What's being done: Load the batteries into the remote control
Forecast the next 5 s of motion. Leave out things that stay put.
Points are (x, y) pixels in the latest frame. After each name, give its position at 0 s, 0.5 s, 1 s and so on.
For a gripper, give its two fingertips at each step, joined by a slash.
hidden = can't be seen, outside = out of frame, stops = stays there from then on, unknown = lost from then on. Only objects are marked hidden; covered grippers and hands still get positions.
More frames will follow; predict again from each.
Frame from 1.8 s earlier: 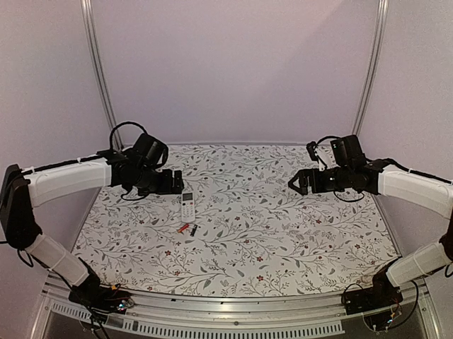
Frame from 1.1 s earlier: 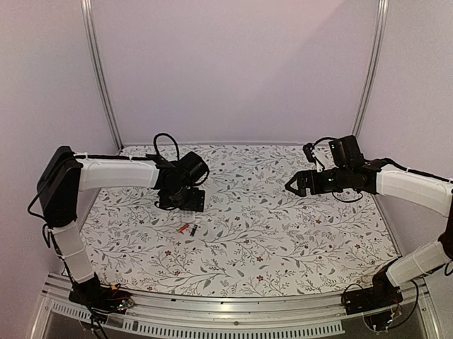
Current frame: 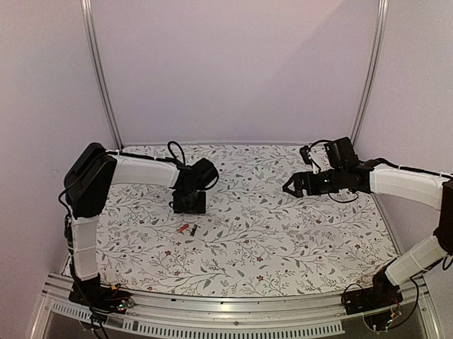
white remote control: (188, 206) (215, 194) (241, 180) (259, 176) (272, 177) (279, 178) (285, 182) (282, 182) (275, 180) (268, 177) (265, 175)
white battery cover: hidden hidden (241, 187) (250, 189) (262, 190) (267, 191) (275, 196) (275, 197) (269, 194) (262, 190) (259, 187)
robot's left gripper: (184, 211)/(199, 211) (207, 200)/(219, 200) (241, 182)/(245, 183) (264, 188)/(258, 190) (276, 192)/(268, 192) (283, 191)/(272, 187) (284, 189)/(269, 182) (255, 144)/(247, 138) (215, 158)/(236, 170) (241, 182)/(265, 204) (253, 183)/(267, 194)
robot's right gripper: (284, 188)/(304, 186) (292, 181)/(310, 181) (293, 172)/(301, 169) (298, 168)/(291, 156) (288, 171)/(276, 156) (283, 168)/(276, 159) (284, 165)/(278, 158) (275, 161)/(272, 158) (268, 150)/(270, 150) (264, 153)/(266, 154) (260, 152)/(262, 154)

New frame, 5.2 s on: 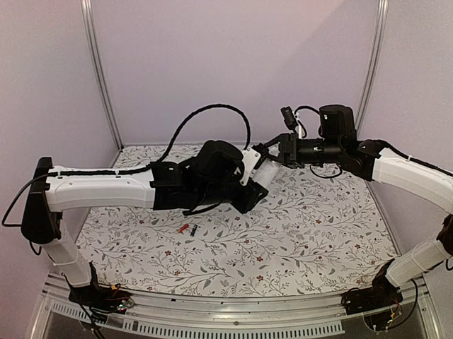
white remote control: (264, 174) (258, 171) (255, 168) (257, 169) (255, 179) (252, 194) (251, 199) stops
white battery cover: (258, 186) (254, 182) (252, 178) (254, 181) (253, 191) (251, 205) (250, 210) stops
robot's left gripper: (254, 183)/(265, 192) (248, 183)/(261, 190) (248, 179)/(260, 185) (237, 174)/(262, 188) (225, 188)/(236, 217) (237, 203)/(239, 223) (245, 207)/(247, 224) (246, 207)/(248, 223) (247, 207)/(248, 220) (248, 200)/(251, 214) (248, 207)/(249, 223)
robot's right gripper: (257, 152)/(264, 155) (257, 155)/(265, 161) (255, 154)/(260, 159) (256, 157)/(258, 158) (252, 178)/(254, 179) (248, 188)/(250, 190) (247, 191)/(249, 192) stops

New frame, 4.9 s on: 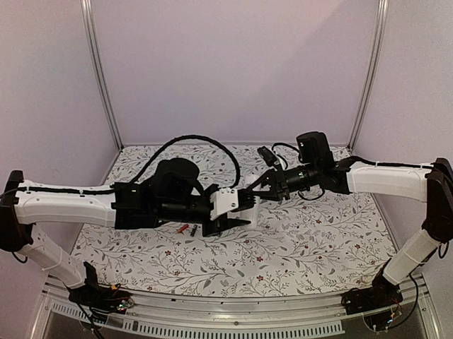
white remote control: (251, 201) (251, 201) (251, 200) (251, 199) (251, 198) (253, 197) (255, 195) (256, 194) (257, 193) (260, 191) (264, 193)
white battery cover: (250, 213) (250, 213) (250, 211) (250, 210) (250, 210) (251, 208) (253, 205) (253, 202) (253, 201) (253, 195) (238, 182)
robot's left gripper: (248, 206)/(249, 222) (248, 211)/(249, 227) (247, 207)/(248, 221) (246, 204)/(248, 217) (245, 201)/(247, 215) (244, 203)/(246, 219) (236, 192)/(246, 216) (243, 190)/(258, 204) (245, 198)/(255, 207) (244, 197)/(250, 202) (232, 189)/(238, 192)
robot's right gripper: (247, 193)/(248, 195) (247, 193)/(248, 195) (247, 192)/(248, 194) (247, 190)/(248, 192) (248, 189)/(249, 191) (250, 187)/(251, 189) (254, 184)/(256, 187) (255, 183)/(257, 185) (256, 182)/(257, 184) (258, 180)/(260, 182) (263, 183)/(265, 186)

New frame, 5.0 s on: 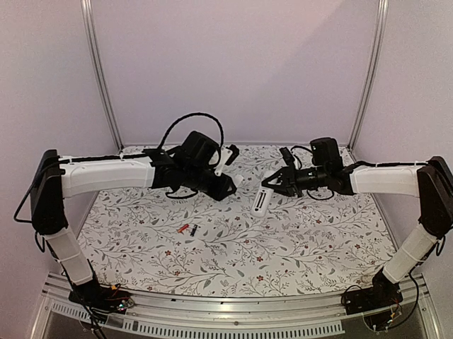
white remote control: (264, 194) (269, 195) (270, 198) (270, 201) (270, 203) (270, 205) (270, 205) (269, 206) (269, 207) stops
white battery cover: (236, 182) hidden hidden (199, 204) (199, 204) (199, 204) (199, 204) (199, 204) (199, 204) hidden hidden
robot's left gripper: (229, 187)/(235, 190) (196, 199)/(201, 201) (193, 205)/(203, 208) (183, 191)/(200, 196) (176, 212)/(188, 218) (177, 219)/(186, 224) (186, 220)/(193, 224) (191, 226)/(197, 230) (196, 232)/(199, 234) (196, 235)/(200, 238) (193, 237)/(196, 239)
robot's right gripper: (264, 184)/(266, 187) (268, 186)/(270, 187) (269, 189)/(269, 189) (269, 193)/(270, 193) (269, 196)/(269, 196) (268, 197)/(269, 197) stops

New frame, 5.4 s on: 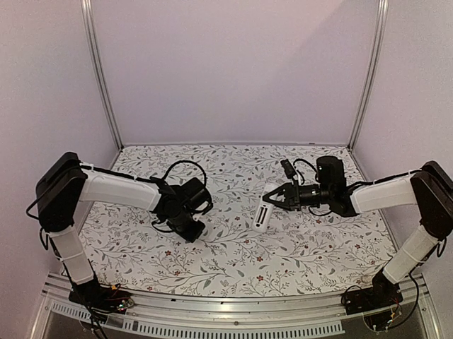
white remote control: (265, 208) (259, 214) (254, 216) (251, 217) (247, 220) (244, 222) (244, 222) (242, 224) stops
black battery: hidden (229, 220) (248, 219) (246, 220) (243, 223) (241, 225) (240, 225) (239, 226) (237, 227) stops
robot's left gripper: (195, 236)/(196, 237) (223, 226)/(225, 226) (244, 228)/(245, 229) (242, 233)/(243, 233) (237, 232)/(239, 232) (235, 232)/(236, 232) (234, 232)/(235, 232) (234, 230)/(235, 230) (231, 229)/(237, 229) (221, 222)/(240, 224) (203, 199)/(226, 211)
robot's right gripper: (265, 198)/(266, 200) (258, 205)/(260, 207) (254, 206)/(256, 208) (251, 205)/(252, 207) (247, 208)/(248, 211) (245, 210)/(246, 213) (244, 211)/(245, 213) (242, 213)/(243, 215) (241, 213)/(243, 216) (241, 212)/(241, 215) (239, 210)/(240, 213)

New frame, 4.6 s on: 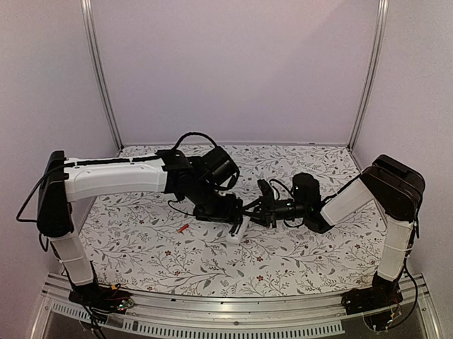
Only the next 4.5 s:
white remote control: (241, 225) (239, 224) (239, 229) (238, 237) (237, 238) (237, 239) (237, 239) (236, 237) (234, 235) (233, 233)
black battery: (234, 229) (234, 227) (235, 234) (234, 242) (234, 243) (234, 245) (234, 245) hidden hidden hidden
robot's left gripper: (219, 220)/(241, 222) (202, 194)/(222, 210) (224, 215)/(225, 234) (232, 238)/(229, 251) (234, 243)/(232, 254) (236, 244)/(234, 252) (235, 246)/(234, 253) (236, 248)/(235, 252) (237, 244)/(237, 246) (234, 239)/(234, 241)
robot's right gripper: (240, 212)/(241, 215) (239, 211)/(239, 214) (238, 219)/(238, 222) (235, 226)/(236, 228) (235, 227)/(236, 229) (234, 228)/(235, 231) (234, 228)/(235, 231) (234, 227)/(235, 230) (232, 222)/(232, 225) (231, 219)/(231, 222)

